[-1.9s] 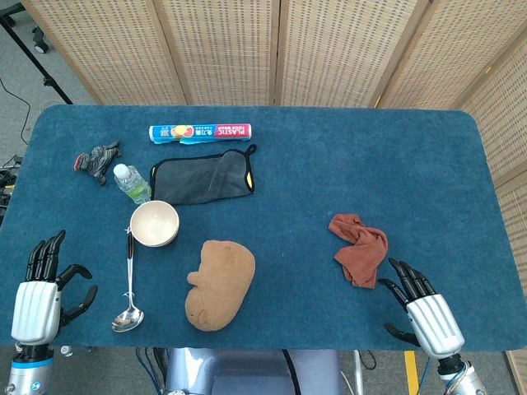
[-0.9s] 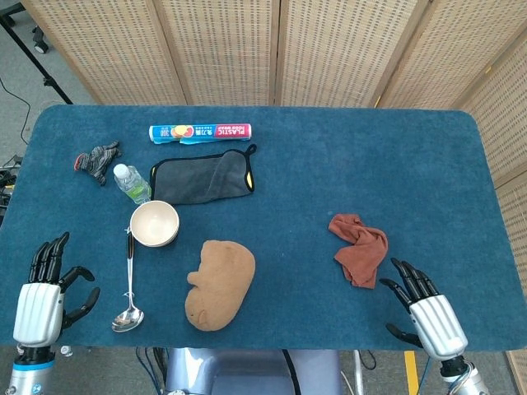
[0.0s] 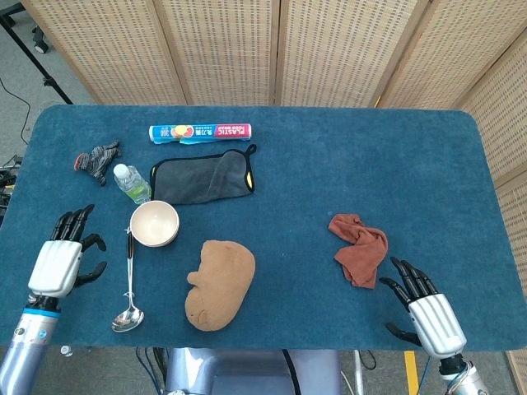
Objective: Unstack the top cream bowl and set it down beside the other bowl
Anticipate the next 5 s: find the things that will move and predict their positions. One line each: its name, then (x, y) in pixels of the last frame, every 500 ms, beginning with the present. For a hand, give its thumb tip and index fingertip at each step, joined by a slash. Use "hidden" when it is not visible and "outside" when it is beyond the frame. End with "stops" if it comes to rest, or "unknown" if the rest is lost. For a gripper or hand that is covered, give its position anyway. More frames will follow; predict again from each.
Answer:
left robot hand: (105, 263)/(105, 249) (114, 240)/(119, 221) (137, 241)/(143, 223) (143, 249)/(150, 231) (142, 250)/(149, 232) (140, 249)/(147, 231) (140, 248)/(147, 230) (142, 245)/(148, 229) (144, 242)/(149, 228) (145, 241)/(150, 228) (145, 242)/(147, 235)

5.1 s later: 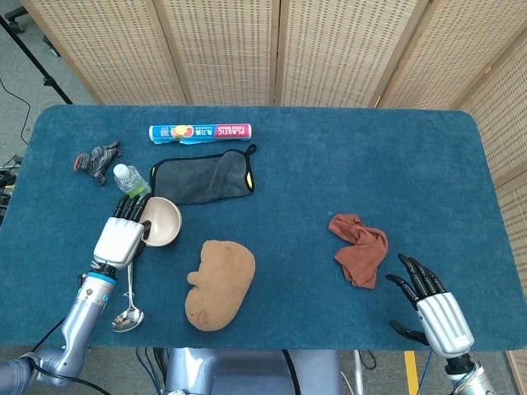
cream bowl: (158, 221) (159, 214) (164, 202) (187, 196) (210, 200) (221, 208) (220, 214) (214, 216) stops
left robot hand: (145, 242)/(146, 237) (146, 236)/(147, 231) (151, 225)/(151, 220) (173, 220)/(174, 214) (194, 223)/(197, 218) (205, 231)/(208, 225) (204, 235)/(207, 230) (199, 236)/(202, 231) (199, 235)/(205, 219) (184, 220)/(189, 199) (137, 252)/(136, 231)
right robot hand: (390, 322)/(386, 276) (391, 321)/(387, 276) (393, 320)/(389, 274) (395, 318)/(391, 272) (397, 317)/(394, 270) (398, 316)/(396, 269) (399, 315)/(397, 269) (399, 315)/(397, 268) (399, 314)/(398, 268) (397, 317)/(394, 270) (399, 314)/(398, 267)

